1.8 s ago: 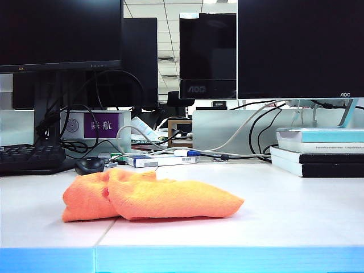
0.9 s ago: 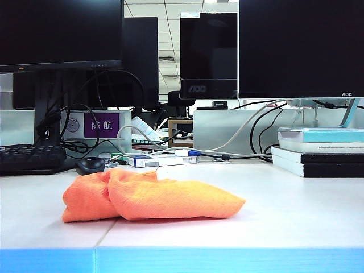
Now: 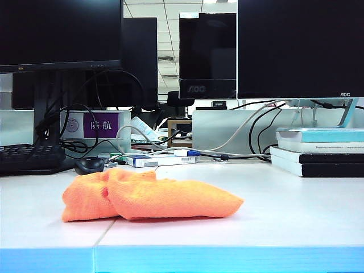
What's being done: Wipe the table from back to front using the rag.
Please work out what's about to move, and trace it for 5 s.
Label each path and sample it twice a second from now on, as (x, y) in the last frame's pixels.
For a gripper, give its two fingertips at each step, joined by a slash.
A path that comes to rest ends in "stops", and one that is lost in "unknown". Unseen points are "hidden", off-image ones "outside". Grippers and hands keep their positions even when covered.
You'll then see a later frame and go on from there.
orange rag: (149, 197) (149, 197) (149, 197) (149, 198) (146, 200) (137, 201) (134, 206) (137, 208) (146, 204) (159, 198) (173, 186)
robot's left gripper: outside (105, 9)/(105, 9) (128, 72)/(129, 72) (122, 166)/(146, 164) (138, 209)/(142, 209) (129, 220)/(131, 220) (126, 228)/(128, 228) (129, 228)/(130, 228) (145, 221)/(147, 221) (157, 229)/(159, 229) (185, 215)/(187, 214)

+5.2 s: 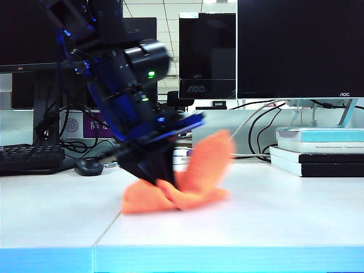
orange rag: (181, 180) (164, 176) (163, 176) (162, 179) (173, 178) (178, 174) (173, 169) (172, 167) (168, 165) (163, 163) (163, 162)
robot's left gripper: (178, 200)/(179, 199) (159, 192)/(161, 192) (160, 199)/(161, 199) (159, 207)/(160, 207) (170, 201)/(172, 201) (173, 192)/(174, 191) (168, 187)/(169, 186) (170, 184)/(171, 184) (163, 180)/(165, 179) (157, 180)/(159, 179) (161, 176)/(162, 176)

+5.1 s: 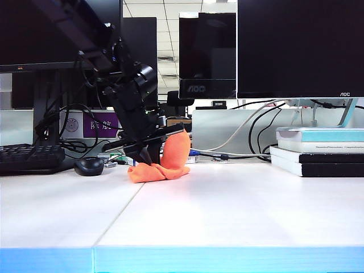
orange rag: (163, 162) (164, 160) (161, 159) (161, 158) (161, 157) (160, 156) (161, 156) (163, 156) (166, 158) (166, 155) (161, 147)
robot's left gripper: (161, 176)/(163, 175) (164, 173)/(165, 173) (160, 172)/(161, 171) (161, 170)/(162, 170) (161, 170)/(162, 170) (160, 168)/(161, 168) (164, 169)/(165, 168) (167, 169)/(168, 168) (163, 168)/(182, 161) (159, 133)/(178, 124) (160, 110)/(179, 98)

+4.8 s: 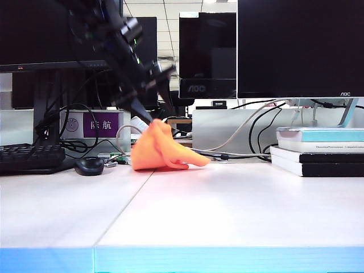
orange rag: (163, 150) (158, 144) (157, 134) (165, 119) (168, 122) (154, 122) (143, 107) (150, 108) (163, 129) (164, 166) (164, 169)
robot's left gripper: (159, 122)/(178, 112) (157, 104)/(182, 88) (160, 91)/(185, 71) (163, 63)/(168, 60) (165, 65)/(170, 61) (152, 71)/(172, 64) (147, 47)/(177, 36) (155, 44)/(184, 26) (158, 43)/(188, 20) outside outside
robot's right gripper: outside outside outside outside outside (193, 22)/(193, 22) (183, 34)/(195, 37) (161, 33)/(181, 40) (158, 54)/(177, 61) outside outside

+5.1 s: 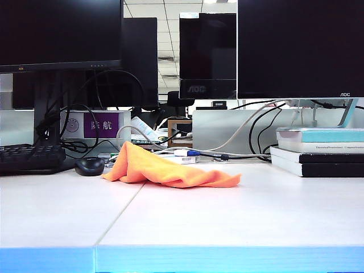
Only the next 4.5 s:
robot's right gripper: outside (352, 67)/(352, 67) (363, 106)/(363, 106) (363, 106)/(363, 106) (363, 107)/(363, 107) outside outside outside outside outside

